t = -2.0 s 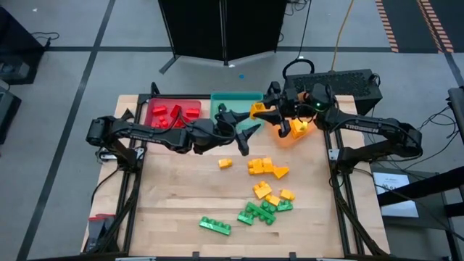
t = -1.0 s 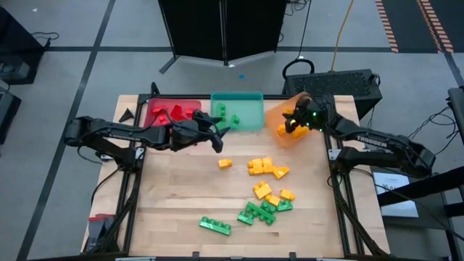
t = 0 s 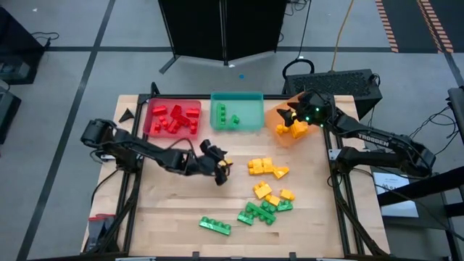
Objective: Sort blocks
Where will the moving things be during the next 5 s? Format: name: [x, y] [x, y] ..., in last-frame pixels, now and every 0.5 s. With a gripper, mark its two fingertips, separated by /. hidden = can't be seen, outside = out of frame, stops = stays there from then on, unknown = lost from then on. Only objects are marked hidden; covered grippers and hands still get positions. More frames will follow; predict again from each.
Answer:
robot's left gripper: [228, 153]/[233, 163] [225, 158]/[230, 168] [218, 158]/[224, 167] [220, 155]/[226, 163] [221, 153]/[228, 161] [222, 157]/[228, 164] [219, 159]/[225, 165] [214, 153]/[221, 160] [214, 152]/[222, 158] [215, 152]/[222, 159] [219, 154]/[226, 162]
robot's right gripper: [277, 109]/[287, 104] [277, 110]/[286, 105] [277, 111]/[286, 106] [277, 111]/[286, 106] [277, 111]/[286, 106] [263, 132]/[267, 121] [249, 143]/[253, 132] [239, 151]/[241, 138] [230, 158]/[230, 145] [229, 164]/[227, 150] [229, 162]/[227, 148]

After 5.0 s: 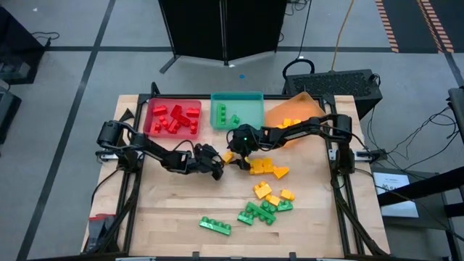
small yellow block: [228, 157] [229, 157] [231, 157] [230, 157] [237, 145] [260, 126] [273, 120] [276, 124] stops
robot's left gripper: [219, 154]/[226, 162] [224, 159]/[230, 167] [228, 159]/[234, 167] [228, 159]/[233, 167] [228, 163]/[234, 170] [229, 164]/[234, 172] [229, 164]/[234, 171] [236, 160]/[241, 168] [251, 154]/[253, 165] [259, 158]/[261, 169] [245, 165]/[248, 175]
robot's right gripper: [229, 162]/[227, 148] [229, 163]/[227, 149] [231, 165]/[230, 151] [230, 160]/[230, 156] [235, 145]/[236, 140] [257, 125]/[258, 121] [286, 121]/[289, 117] [284, 125]/[293, 113] [288, 116]/[298, 105] [289, 118]/[298, 107] [286, 125]/[293, 113]

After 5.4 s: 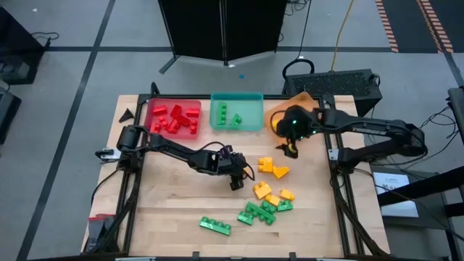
large yellow block: [244, 170] [241, 167] [240, 167] [240, 168] [241, 169] [239, 169] [239, 171] [242, 174] [246, 172] [248, 163] [247, 148]
robot's left gripper: [241, 162]/[244, 172] [235, 154]/[240, 165] [231, 159]/[239, 164] [241, 160]/[236, 171] [242, 162]/[235, 171] [241, 160]/[233, 168] [229, 157]/[225, 167] [242, 167]/[240, 177] [247, 161]/[247, 172] [237, 147]/[244, 155] [236, 140]/[244, 145]
robot's right gripper: [276, 147]/[277, 132] [267, 155]/[267, 140] [265, 155]/[265, 140] [268, 156]/[268, 141] [268, 156]/[268, 141] [267, 156]/[268, 141] [267, 155]/[267, 140] [266, 160]/[266, 145] [261, 164]/[261, 149] [260, 168]/[261, 153] [251, 156]/[255, 141]

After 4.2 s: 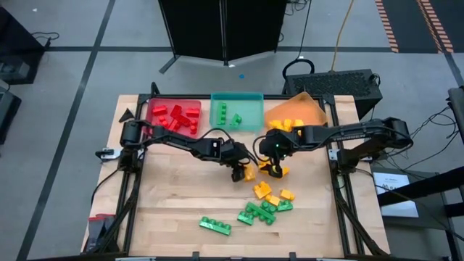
large yellow block: [248, 172] [247, 157] [248, 148] [250, 149] [251, 147] [250, 144] [246, 143] [246, 146] [247, 144] [247, 147] [243, 160]
robot's left gripper: [243, 158]/[246, 168] [234, 141]/[242, 146] [237, 141]/[245, 145] [241, 140]/[249, 145] [238, 141]/[246, 145] [237, 139]/[245, 143] [234, 131]/[241, 139] [245, 138]/[245, 149] [244, 137]/[244, 148] [242, 154]/[241, 164] [240, 150]/[239, 162]
robot's right gripper: [260, 168]/[261, 153] [257, 158]/[261, 143] [254, 155]/[259, 140] [250, 158]/[255, 144] [248, 154]/[254, 142] [248, 151]/[255, 139] [249, 153]/[255, 142] [252, 162]/[255, 149] [259, 155]/[262, 141] [261, 156]/[264, 143] [266, 156]/[269, 142]

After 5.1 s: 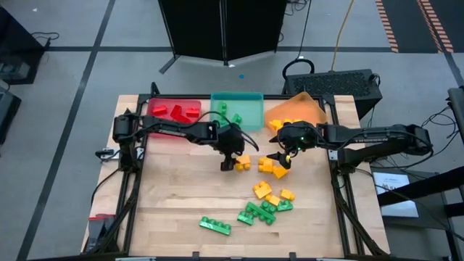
large yellow block: [242, 163] [244, 164] [245, 165] [246, 165] [253, 152] [262, 136] [266, 132] [267, 136] stops
robot's left gripper: [240, 150]/[239, 162] [242, 150]/[244, 167] [240, 154]/[244, 171] [237, 161]/[241, 172] [241, 154]/[245, 165] [261, 128]/[266, 139] [267, 131]/[271, 143] [267, 133]/[271, 145] stops
robot's right gripper: [267, 156]/[270, 142] [268, 156]/[271, 143] [271, 158]/[274, 144] [273, 159]/[276, 145] [273, 156]/[275, 142] [278, 142]/[279, 125] [275, 136]/[276, 118] [275, 132]/[278, 113] [270, 144]/[270, 123] [269, 147]/[269, 127] [268, 145]/[267, 131]

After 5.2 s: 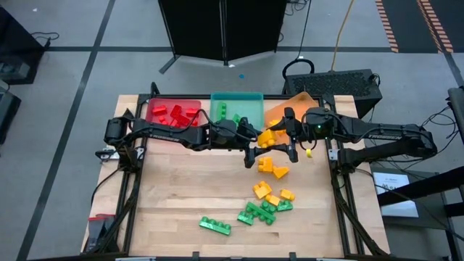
large yellow block: [266, 138] [267, 141] [272, 131] [284, 120] [296, 114] [302, 111] stops
square yellow block: [265, 165] [265, 165] [265, 165] [265, 165] [265, 165] [265, 165] [265, 165] [265, 165] [265, 165] [266, 163] [270, 150]
robot's left gripper: [268, 135]/[271, 149] [266, 139]/[269, 154] [251, 132]/[255, 150] [233, 129]/[238, 146] [223, 121]/[230, 137] [211, 124]/[219, 139] [211, 126]/[218, 142] [228, 133]/[233, 149] [263, 147]/[266, 164] [267, 158]/[269, 175] [262, 155]/[266, 171]
robot's right gripper: [268, 145]/[267, 131] [268, 145]/[267, 131] [269, 142]/[270, 128] [282, 124]/[286, 112] [295, 111]/[305, 106] [289, 109]/[301, 102] [272, 141]/[274, 127] [270, 154]/[271, 139] [285, 148]/[288, 134] stops

